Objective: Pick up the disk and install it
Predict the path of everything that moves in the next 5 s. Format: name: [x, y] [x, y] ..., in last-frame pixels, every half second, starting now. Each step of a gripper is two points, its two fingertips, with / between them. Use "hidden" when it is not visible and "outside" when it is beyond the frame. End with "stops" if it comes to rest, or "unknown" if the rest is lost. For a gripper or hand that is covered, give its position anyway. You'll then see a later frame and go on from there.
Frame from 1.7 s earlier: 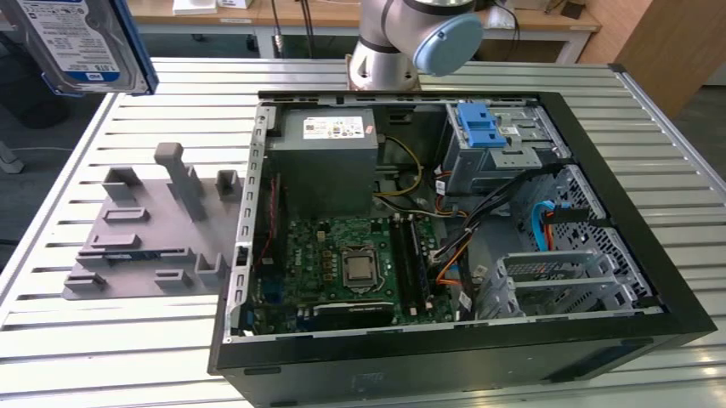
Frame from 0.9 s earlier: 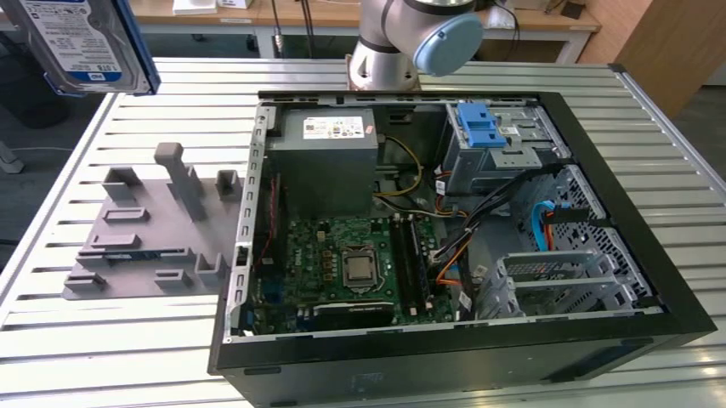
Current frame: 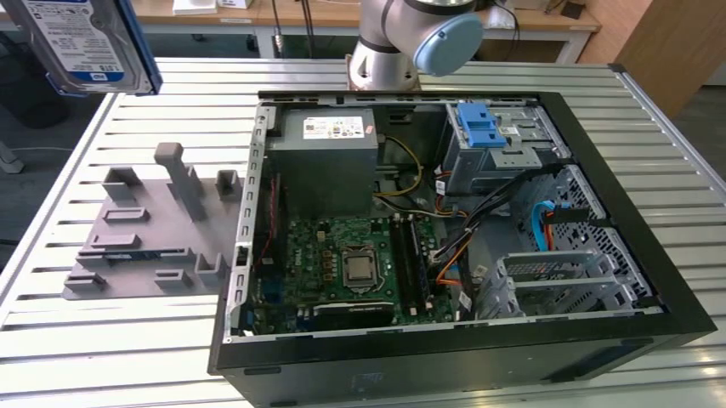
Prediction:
hard disk in blue caddy: [85, 37] [86, 37] [87, 37] [89, 37] [90, 37] [91, 37] [92, 37] [95, 38] [98, 39] stops

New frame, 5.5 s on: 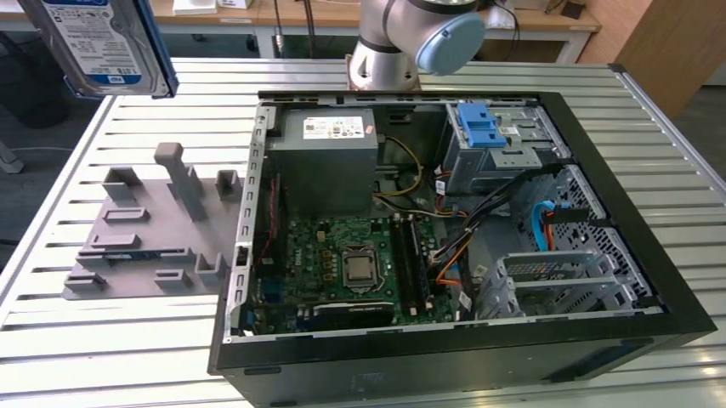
hard disk in blue caddy: [103, 40] [106, 40] [109, 40] [112, 40] [115, 40] [118, 41] [121, 41] [124, 41] [127, 41] [130, 41] [133, 41]
gripper: outside outside outside/[45, 0] outside/[47, 0] outside/[49, 1] outside/[54, 1] outside/[60, 1] outside/[65, 2] outside/[69, 2] outside/[73, 2] outside/[77, 2]

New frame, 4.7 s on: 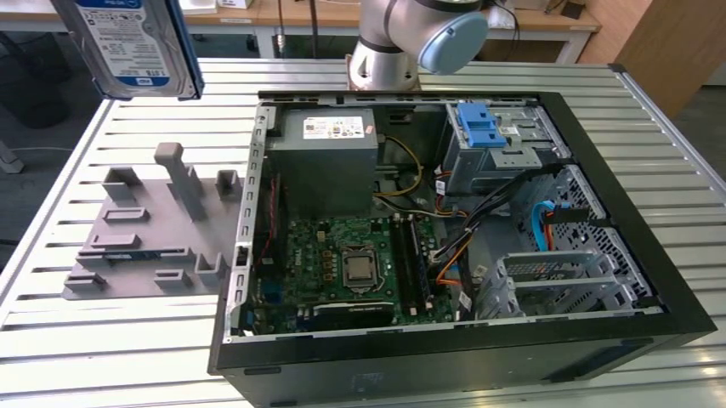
hard disk in blue caddy: [132, 41] [135, 41] [138, 42] [140, 42] [143, 42] [145, 42] [148, 42] [151, 42] [154, 42] stops
gripper: outside/[75, 2] outside/[78, 2] outside/[82, 3] outside/[85, 3] outside/[88, 3] outside/[91, 3] outside/[94, 4] outside/[96, 4] outside/[100, 4] outside/[103, 4] outside/[107, 4]

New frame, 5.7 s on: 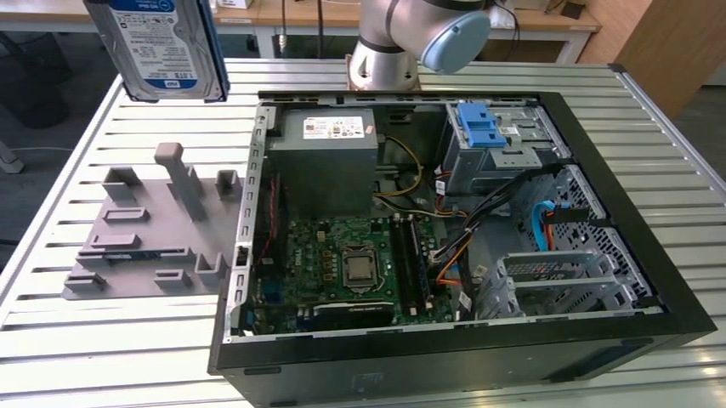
gripper: outside/[108, 6] outside/[106, 10] outside/[106, 10] outside/[107, 11] outside/[110, 11] outside/[113, 11] outside/[116, 11] outside/[119, 11] stops

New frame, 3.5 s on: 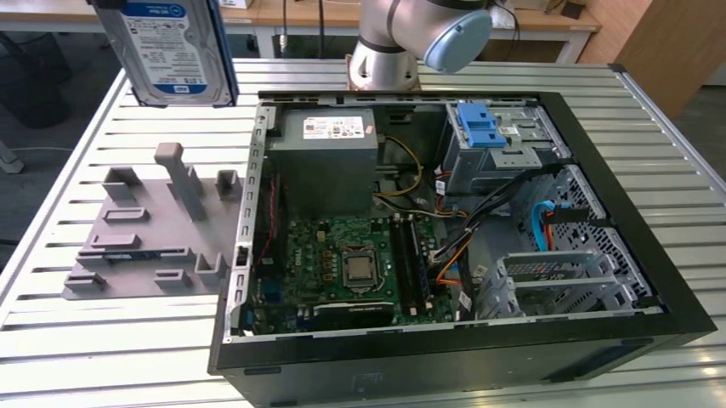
hard disk in blue caddy: [170, 48] [172, 48] [173, 48] [175, 48] [176, 48] [178, 48] [180, 48] [181, 48] [184, 48] stops
gripper: outside/[119, 11] outside/[122, 11] outside/[123, 11] outside/[125, 11] outside/[127, 11] outside/[130, 11] outside/[132, 11] outside/[134, 11] outside/[136, 11] stops

